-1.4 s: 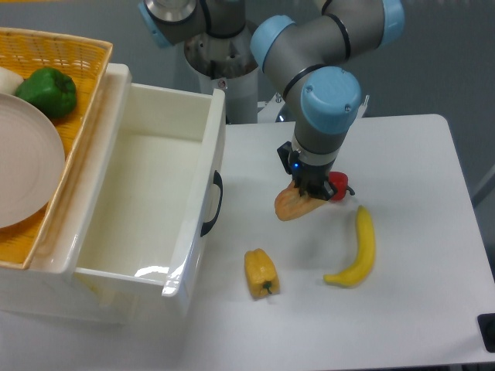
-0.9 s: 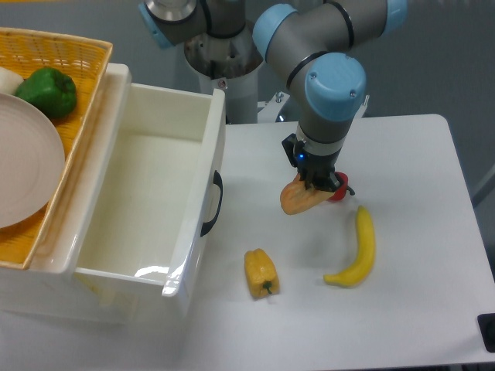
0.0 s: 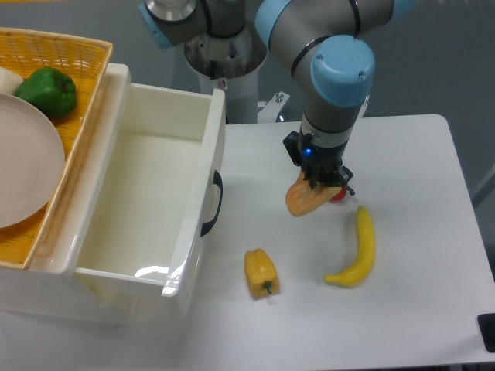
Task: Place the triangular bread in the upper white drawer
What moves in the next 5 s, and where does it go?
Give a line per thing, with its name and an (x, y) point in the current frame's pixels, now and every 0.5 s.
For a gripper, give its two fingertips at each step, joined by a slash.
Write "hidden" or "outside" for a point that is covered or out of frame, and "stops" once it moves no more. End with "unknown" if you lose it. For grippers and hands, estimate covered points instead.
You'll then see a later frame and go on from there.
triangular bread: (309, 196) (297, 184) (271, 171) (231, 166) (188, 167) (162, 174) (165, 196) (169, 218) (154, 229) stops
gripper: (307, 190)/(307, 190) (290, 183)/(290, 183) (270, 172)/(270, 172) (223, 162)/(223, 162) (179, 165)/(179, 165) (155, 172)/(155, 172) (160, 182)/(136, 169) (162, 183)/(131, 167) (162, 183)/(131, 167) (224, 194)/(175, 172) (275, 196)/(225, 180)

